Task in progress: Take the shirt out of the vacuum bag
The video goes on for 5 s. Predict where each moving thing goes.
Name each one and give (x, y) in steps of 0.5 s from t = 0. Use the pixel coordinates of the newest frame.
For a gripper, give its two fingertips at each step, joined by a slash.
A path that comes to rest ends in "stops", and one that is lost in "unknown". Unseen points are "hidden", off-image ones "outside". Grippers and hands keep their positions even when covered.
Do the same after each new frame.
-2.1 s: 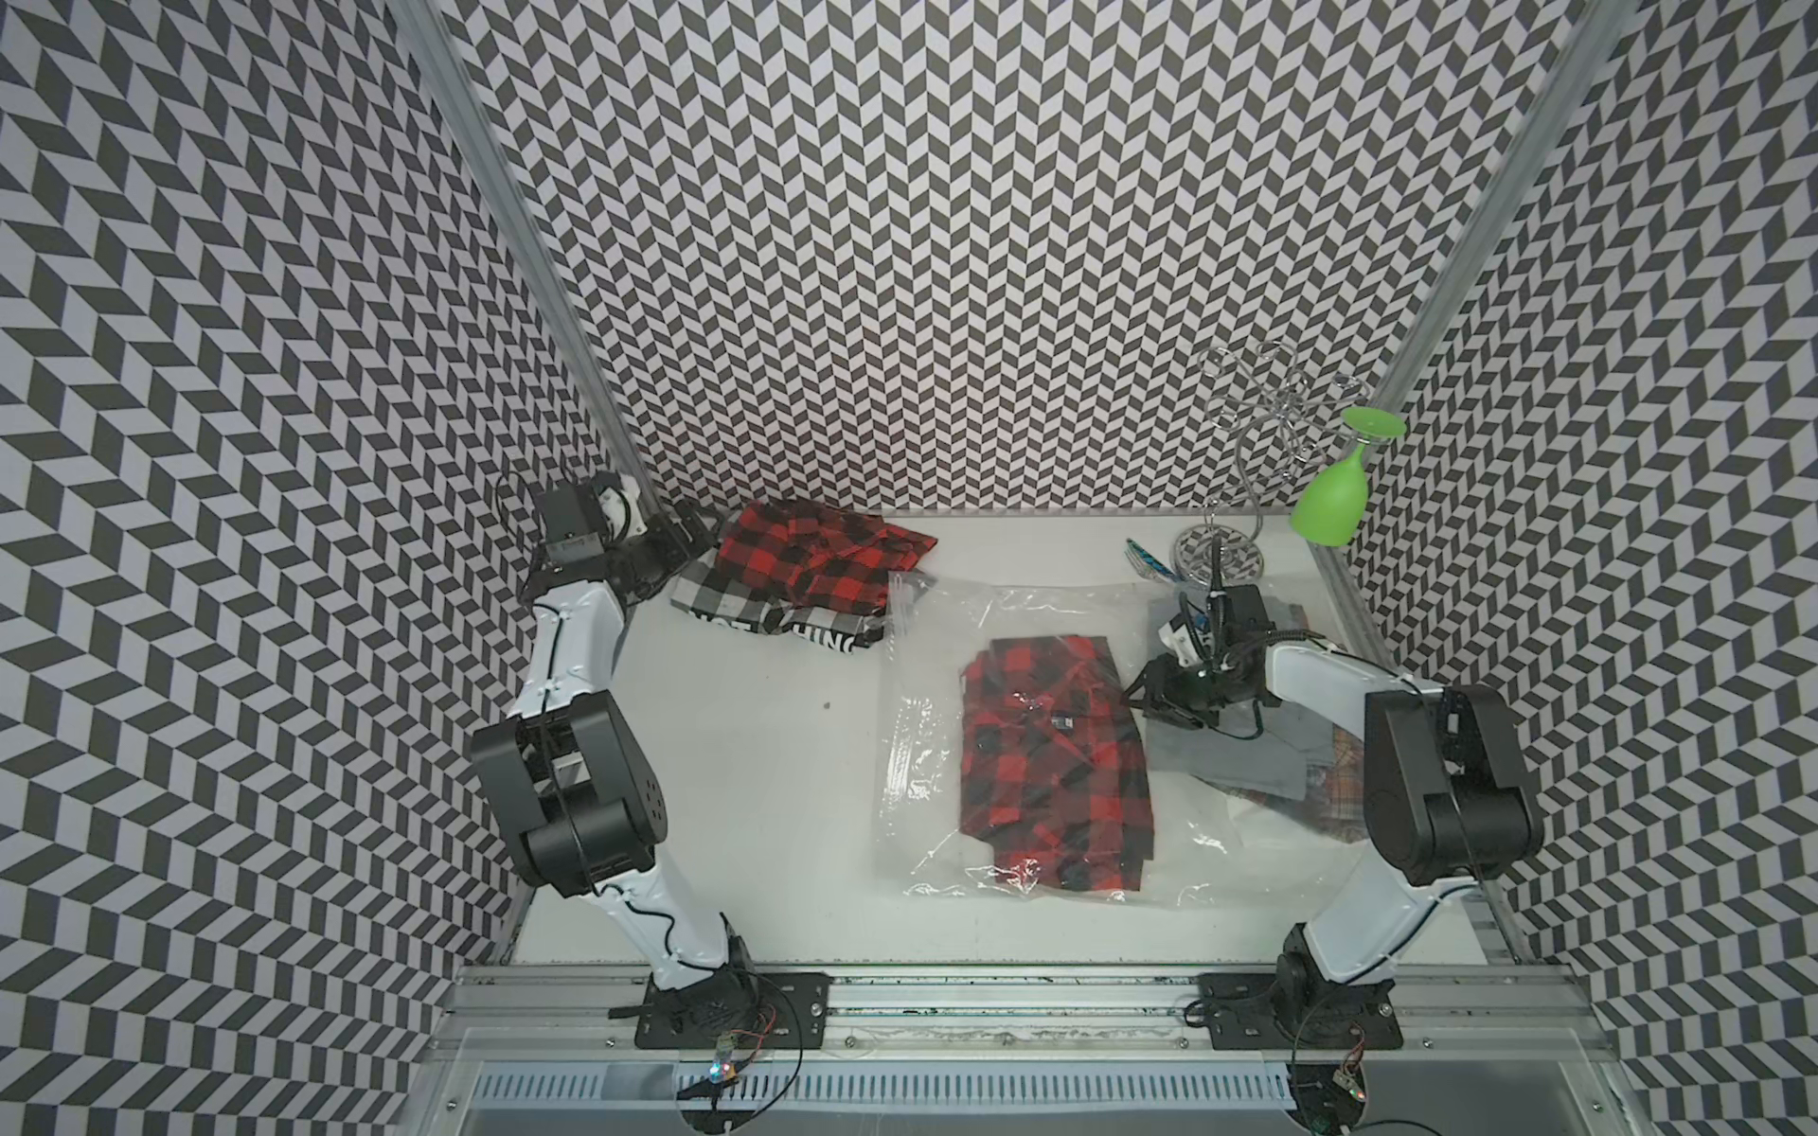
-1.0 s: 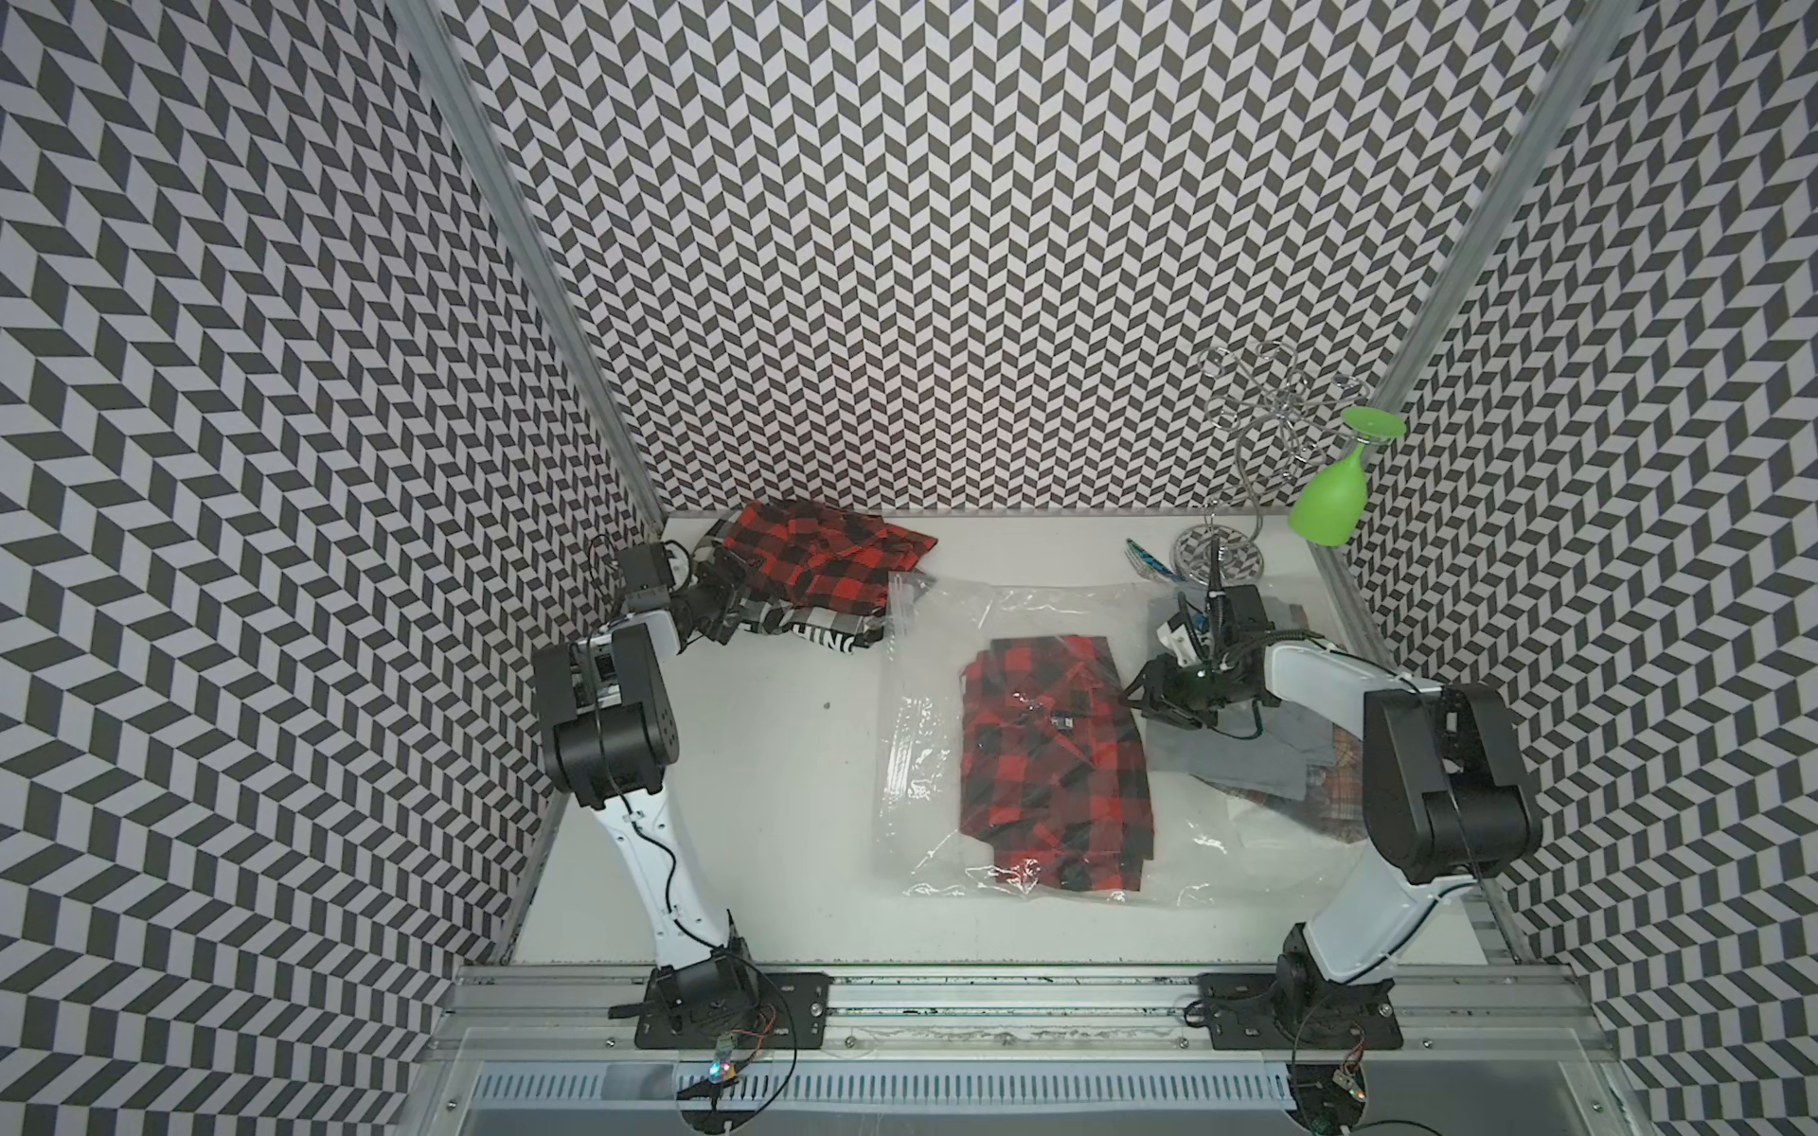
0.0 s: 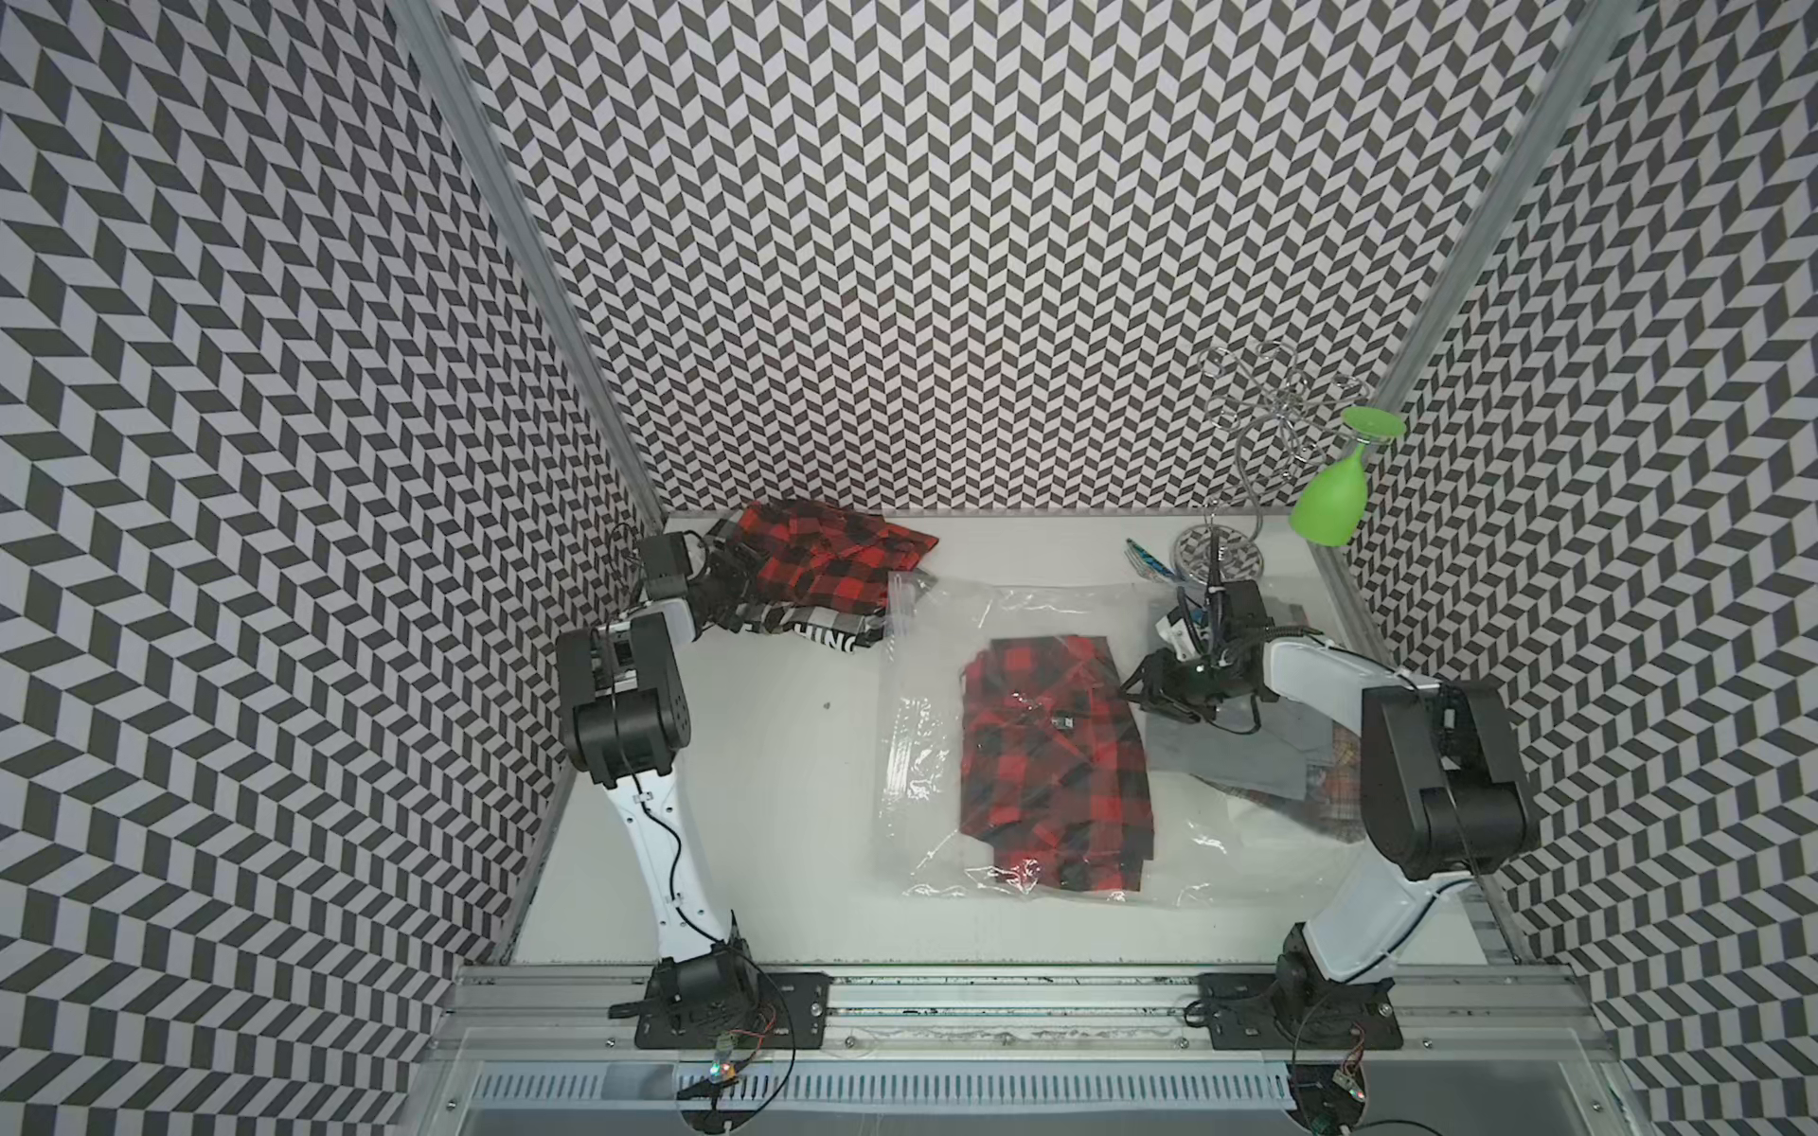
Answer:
left gripper: (753, 559)/(756, 574) (750, 559)/(752, 572) (746, 559)/(748, 571) (728, 584)/(731, 596) (713, 570)/(725, 593) (790, 615)/(799, 633) (889, 677)/(892, 686) (929, 691)/(929, 697) (893, 703)/(893, 711) (888, 715)/(888, 728) (919, 714)/(919, 733)

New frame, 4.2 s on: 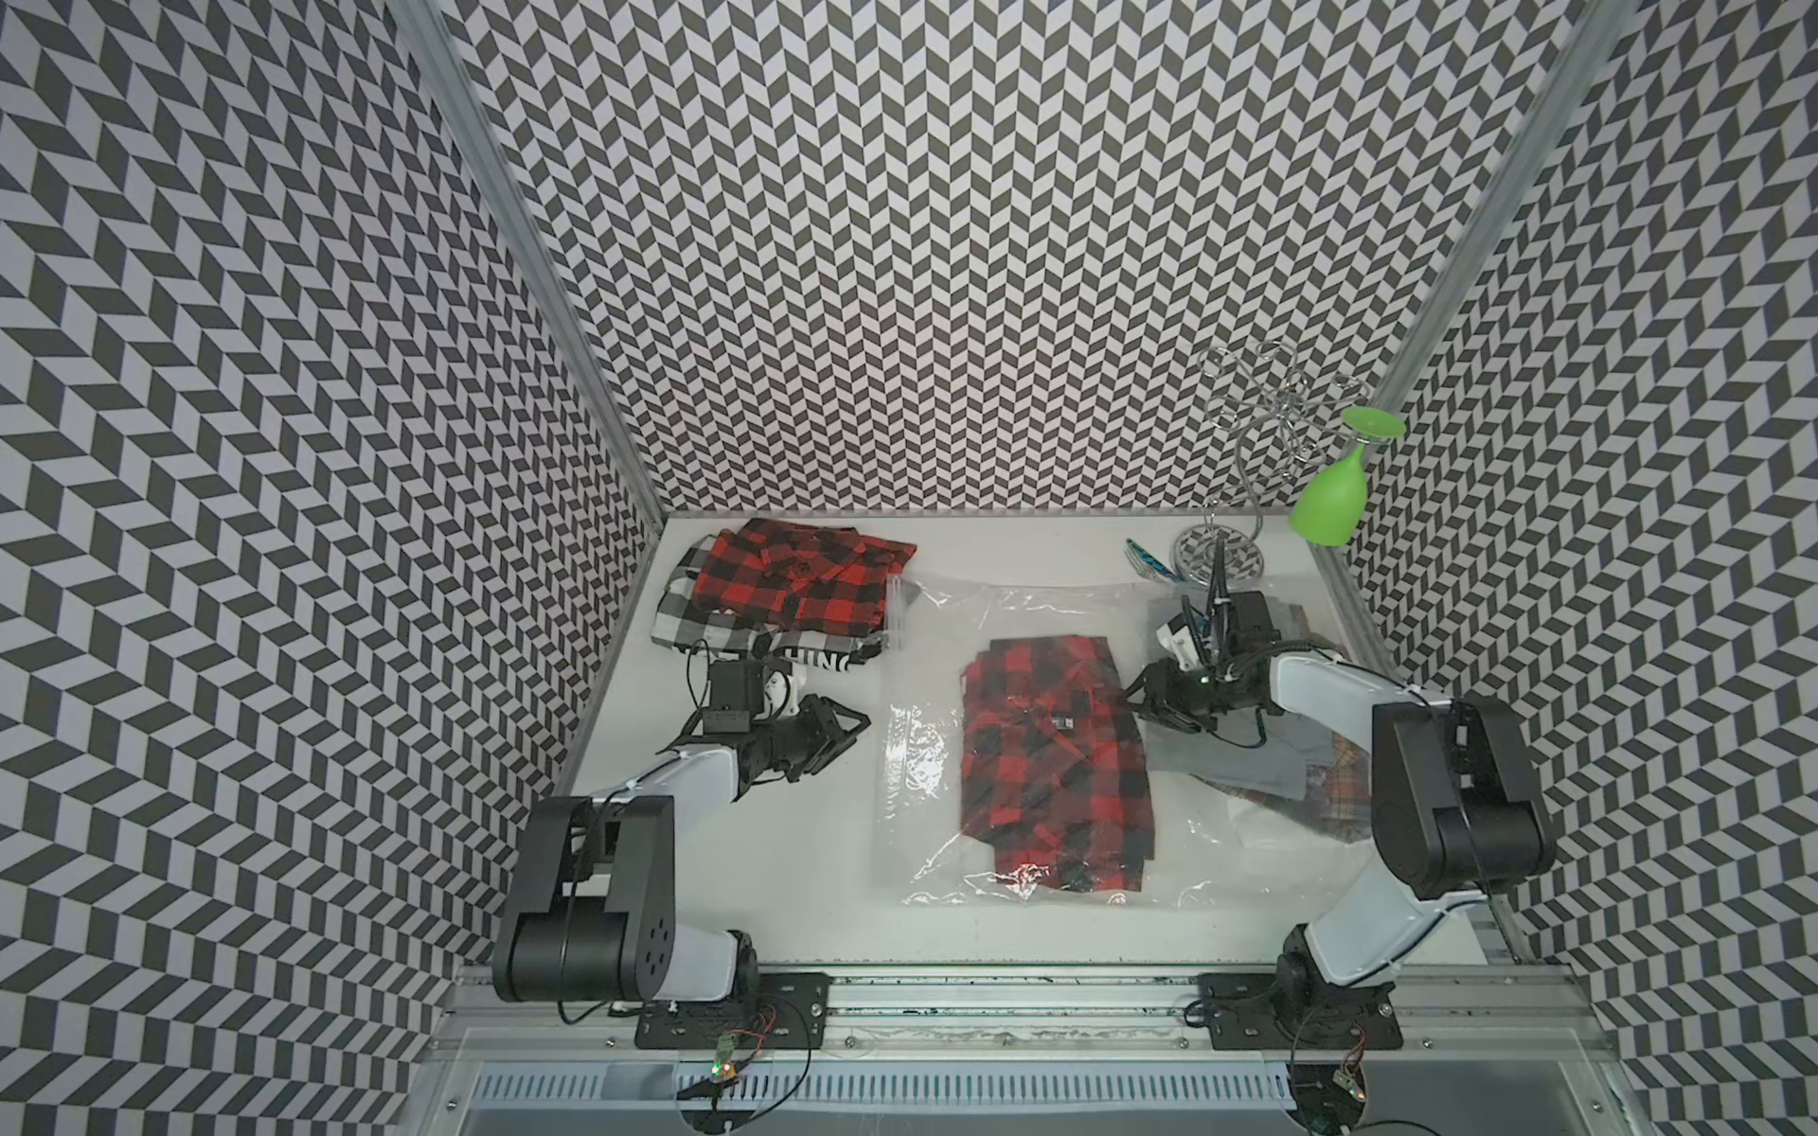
red plaid shirt: (1054, 764) (1054, 764) (1054, 764) (1054, 764) (1054, 764) (1054, 764) (1025, 772) (935, 761) (875, 761) (829, 764) (829, 770)
left gripper: (869, 716)/(869, 724) (900, 715)/(900, 730) (932, 714)/(932, 736) (963, 713)/(963, 741) (977, 725)/(972, 750) (983, 738)/(980, 750) (946, 758)/(943, 767) (858, 781)/(858, 790) (804, 812)/(804, 821) (761, 781)/(764, 795) (773, 639)/(781, 667)

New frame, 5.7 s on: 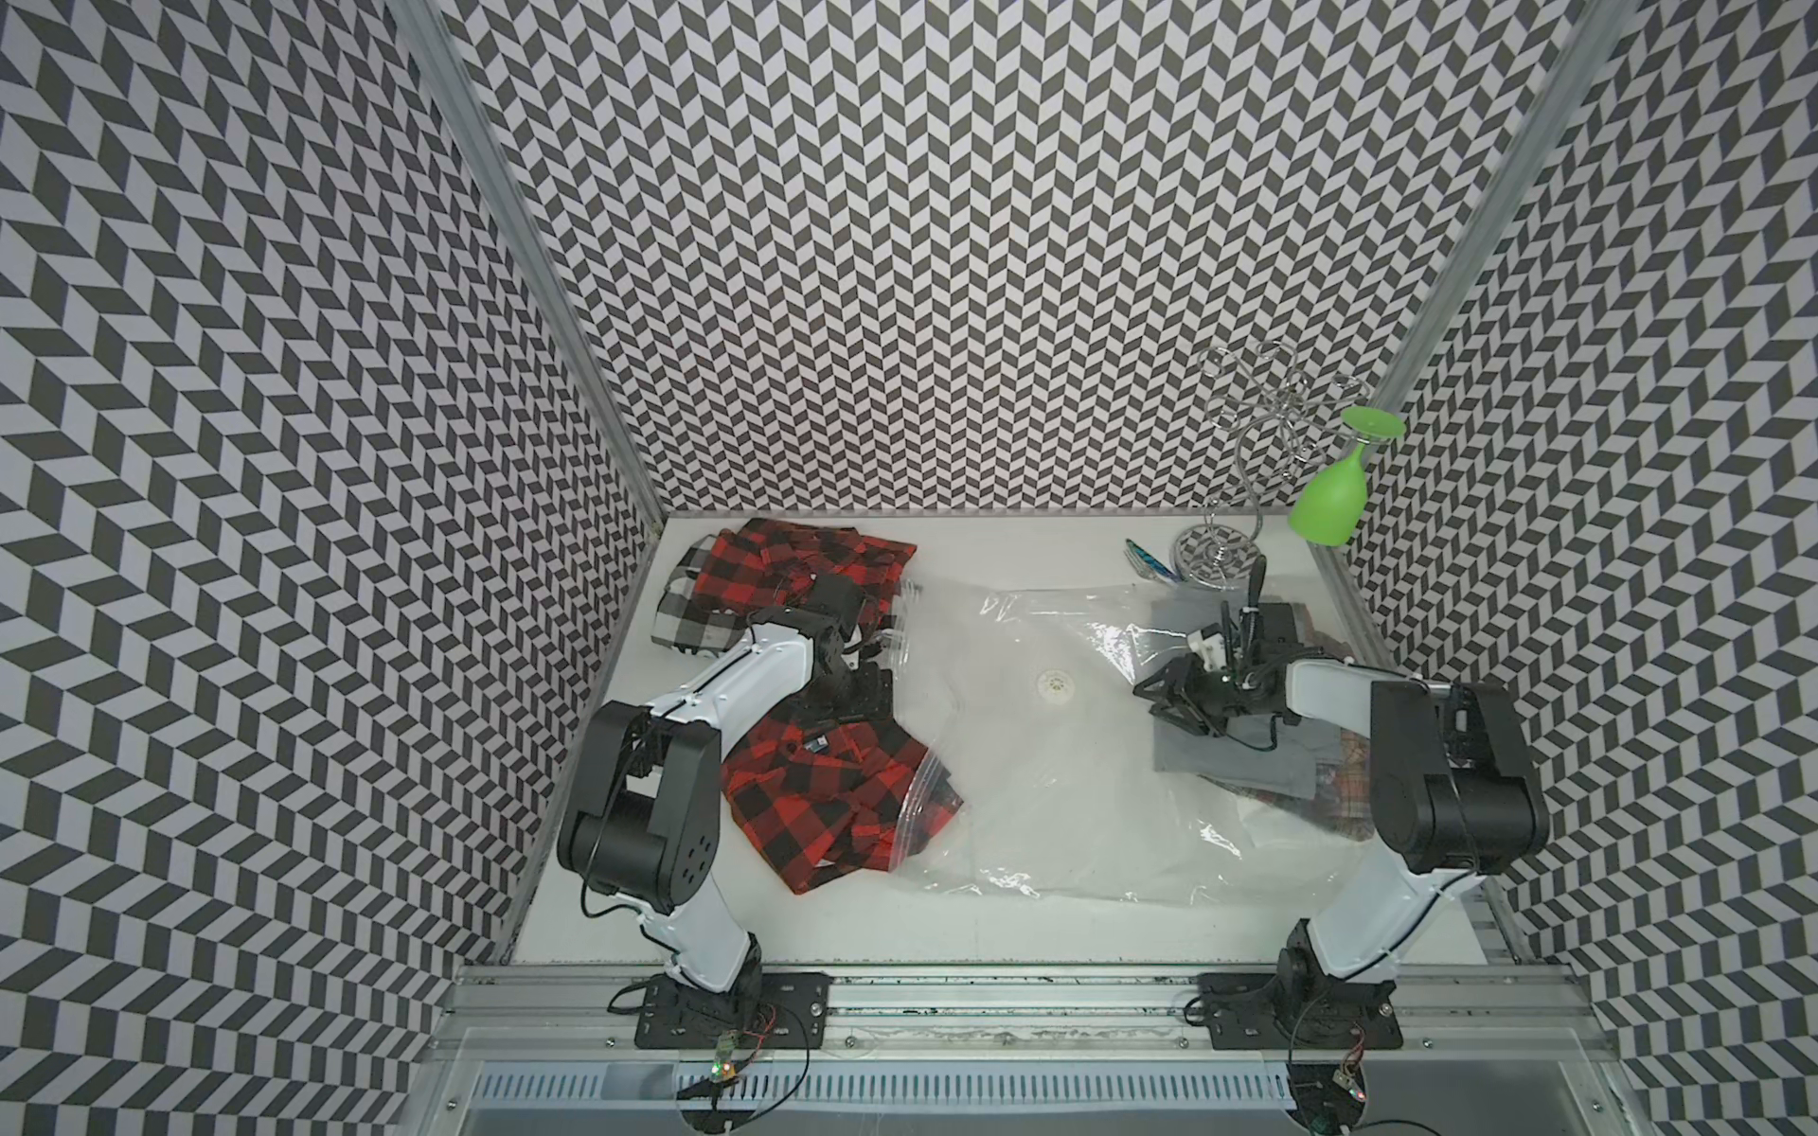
red plaid shirt: (829, 775) (816, 780) (774, 781) (745, 771) (726, 766) stops
left gripper: (892, 679)/(889, 716) (841, 708)/(839, 719) (768, 694)/(768, 705) (772, 659)/(776, 676) (848, 733)/(852, 756) (869, 778)/(876, 816) (866, 774)/(877, 816) (860, 767)/(869, 800) (851, 759)/(856, 782) (842, 751)/(843, 764) (826, 737)/(826, 749)

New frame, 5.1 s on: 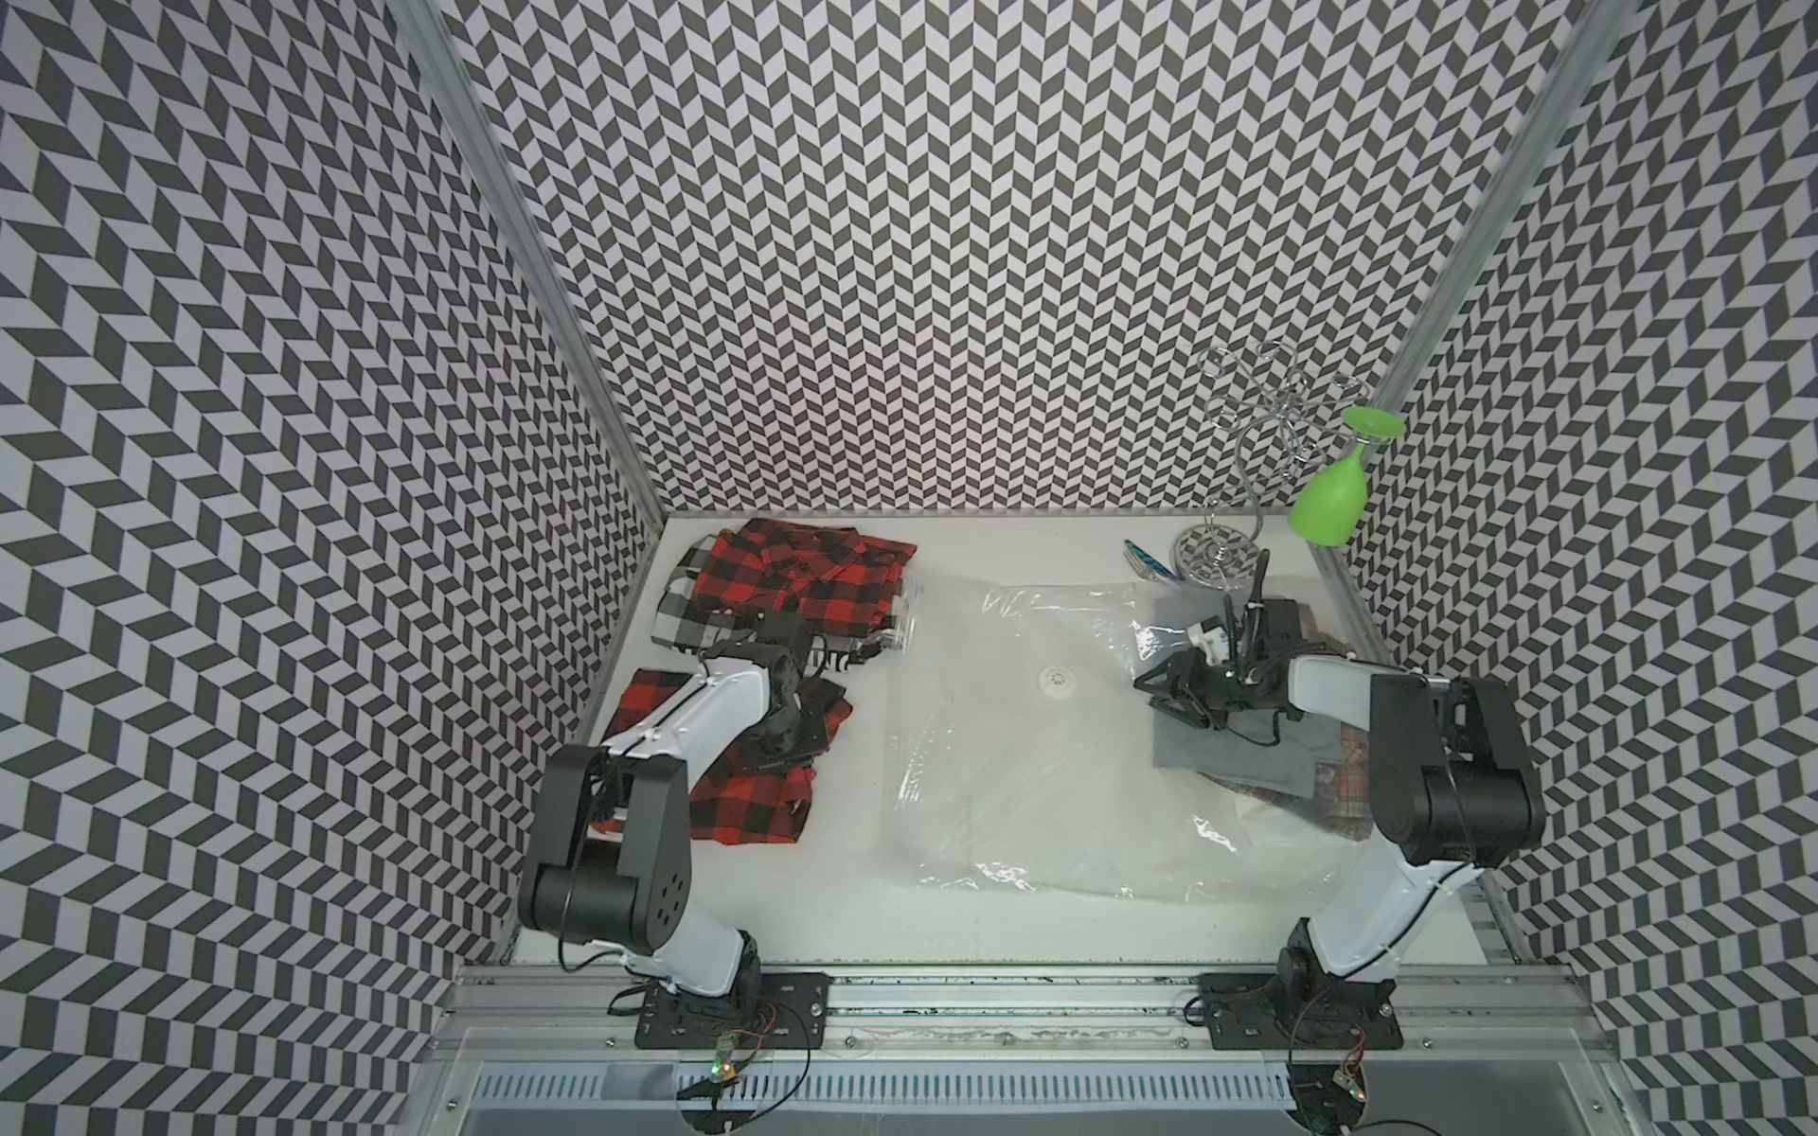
red plaid shirt: (724, 753) (710, 716) (696, 625) (659, 552) (675, 524) (732, 527) (773, 542) (801, 562) stops
left gripper: (824, 736)/(824, 747) (761, 673)/(761, 684) (707, 591)/(707, 602) (669, 520)/(669, 531) (687, 479)/(687, 491) (756, 478)/(756, 490) (810, 509)/(807, 521) (847, 551)/(837, 563) (845, 549)/(822, 574) (824, 529)/(805, 559) (782, 544)/(773, 574)

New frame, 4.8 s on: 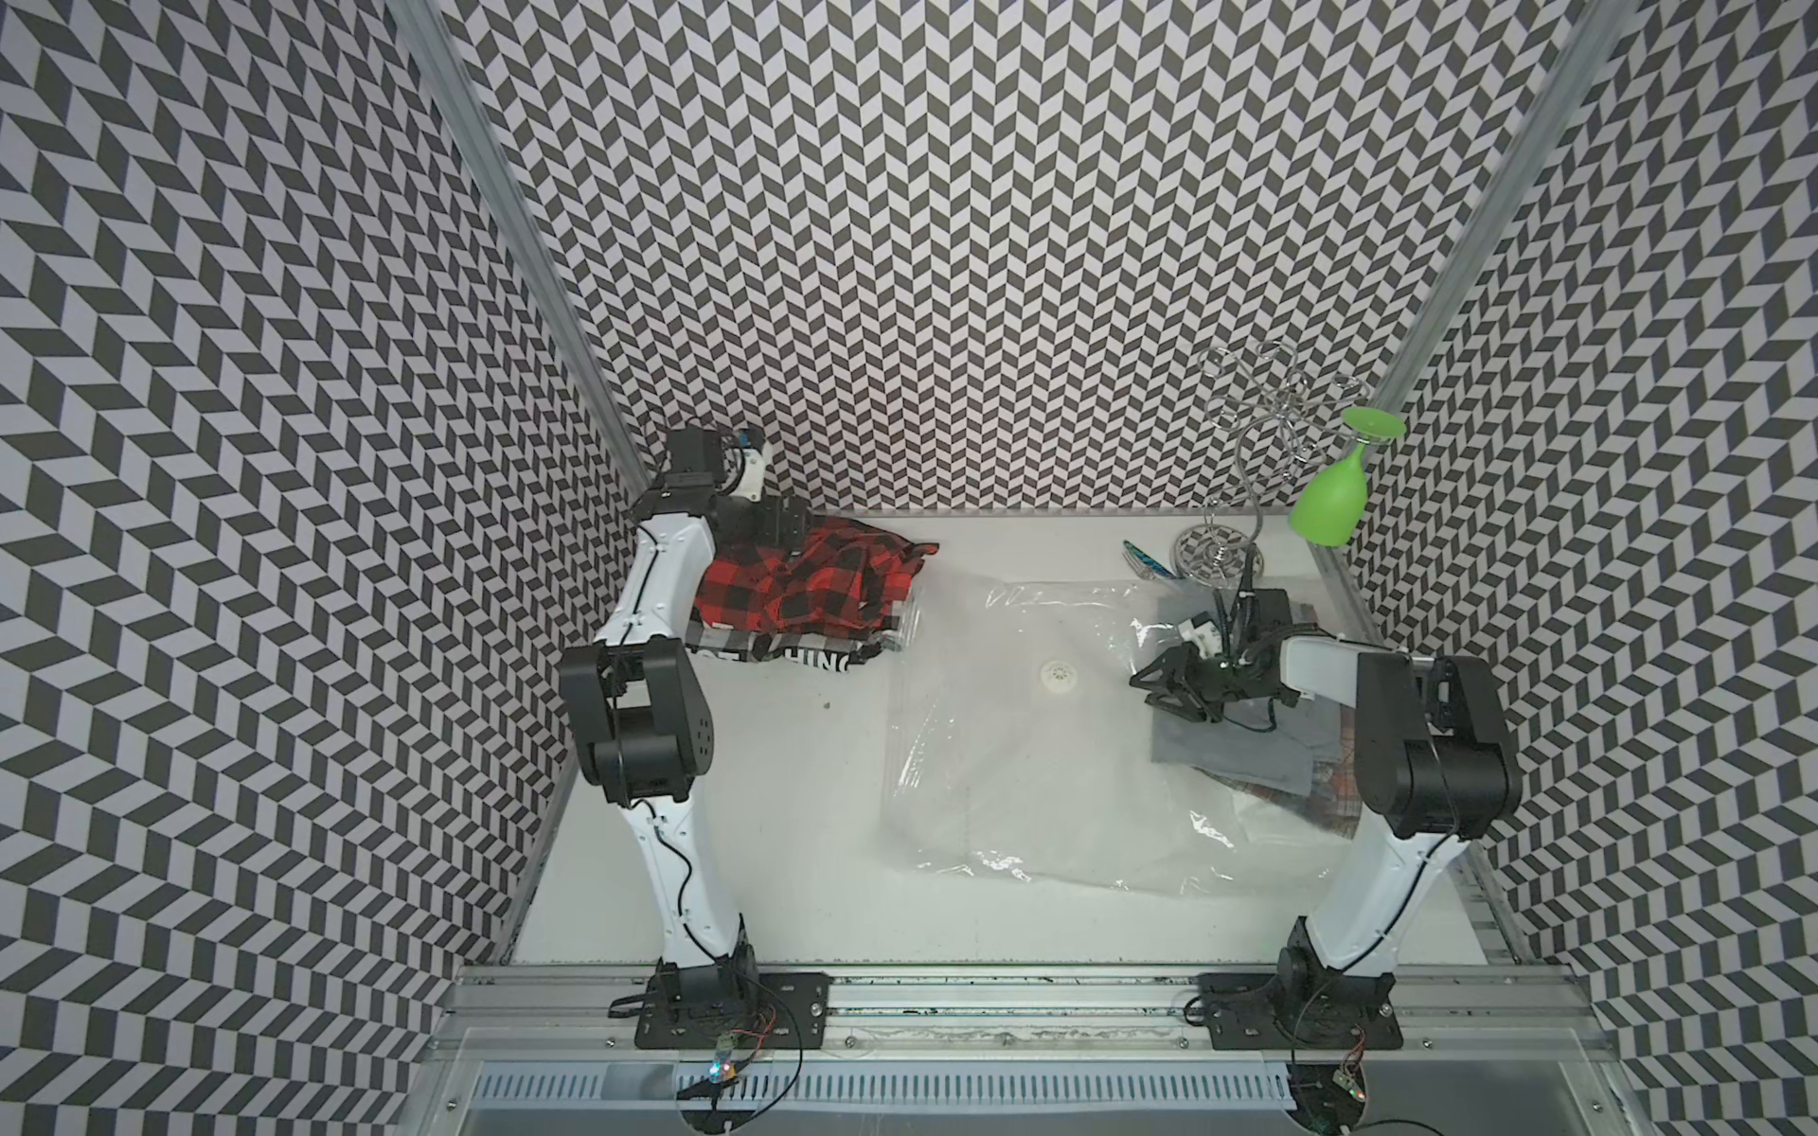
red plaid shirt: (810, 574) (804, 574) (804, 574) (798, 573) (773, 571) stops
left gripper: (810, 514)/(795, 545) (741, 588)/(738, 616) (713, 591)/(719, 608) (709, 593)/(712, 604) (672, 575)/(676, 591) (702, 560)/(711, 591) (832, 564)/(829, 593) (900, 648)/(900, 656) (949, 674)/(949, 681) (943, 676)/(943, 682) (909, 667)/(909, 673)
right gripper: (1128, 676)/(1128, 684) (1128, 676)/(1128, 684) (1128, 676)/(1128, 684) (1128, 676)/(1128, 684) (1128, 676)/(1128, 684) (1129, 675)/(1129, 684) (1133, 671)/(1133, 680) (1150, 648)/(1150, 656) (1257, 633)/(1257, 642) (1296, 637)/(1296, 646) (1292, 630)/(1292, 639)

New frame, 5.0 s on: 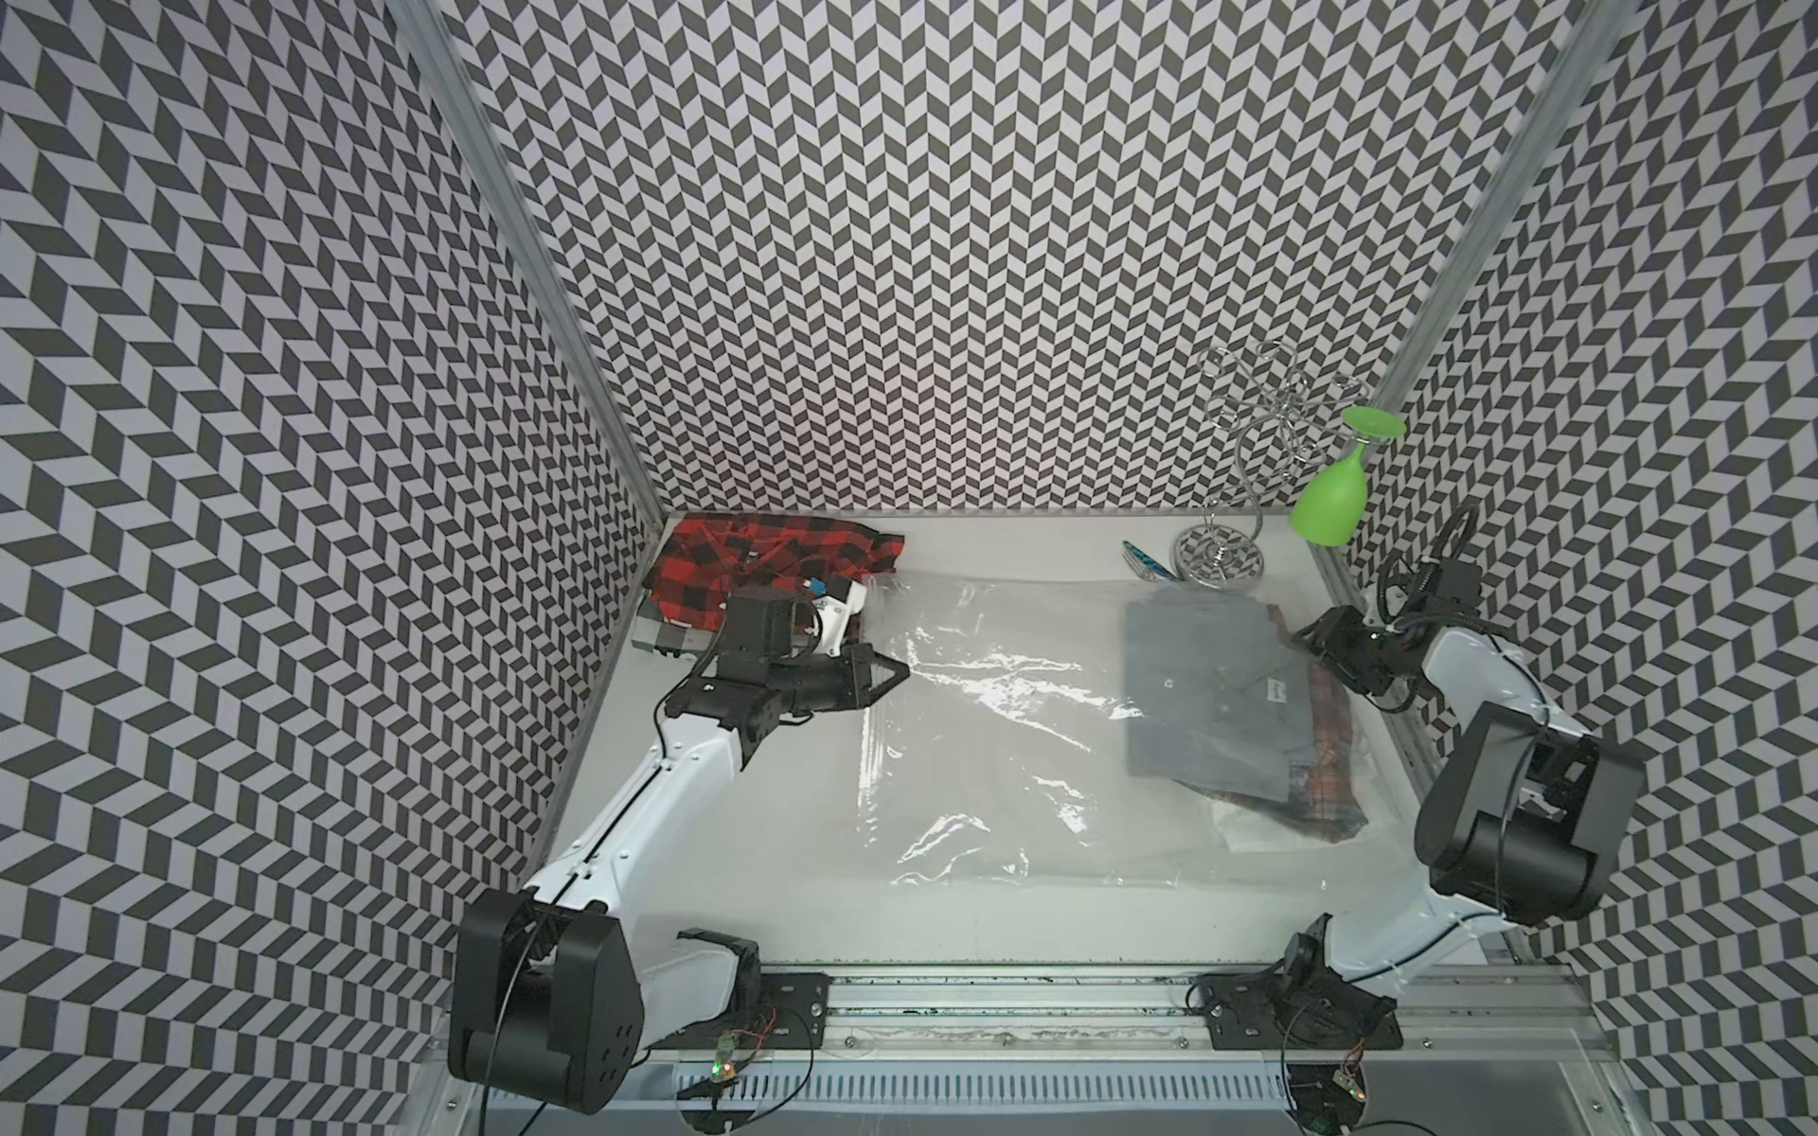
clear vacuum bag: (1116, 733) (1080, 736) (1080, 736) (1080, 738) (1077, 736) (1075, 734) (1082, 723) (1096, 704) (1100, 696) (1116, 682) (1116, 682)
gray shirt: (1216, 693) (1170, 696) (1170, 696) (1170, 696) (1166, 693) (1162, 689) (1150, 682) (1108, 667) (1088, 669) stops
brown plaid shirt: (1276, 730) (1230, 733) (1230, 733) (1230, 733) (1225, 728) (1219, 724) (1207, 707) (1165, 676) (1140, 678) stops
left gripper: (909, 667)/(909, 673) (866, 665)/(866, 670) (869, 673)/(869, 679) (869, 682)/(869, 687) (875, 683)/(875, 688) (880, 684)/(880, 689) (894, 682)/(894, 687) (903, 682)/(903, 687) (903, 699)/(903, 705) (900, 716)/(900, 721) (903, 716)/(903, 721)
right gripper: (1292, 630)/(1292, 639) (1292, 630)/(1292, 639) (1307, 693)/(1307, 701) (1310, 716)/(1310, 724) (1307, 713)/(1307, 721) (1305, 711)/(1305, 718) (1302, 675)/(1302, 681) (1276, 588)/(1276, 594) (1263, 556)/(1263, 562) (1267, 511)/(1267, 517) (1267, 511)/(1267, 517)

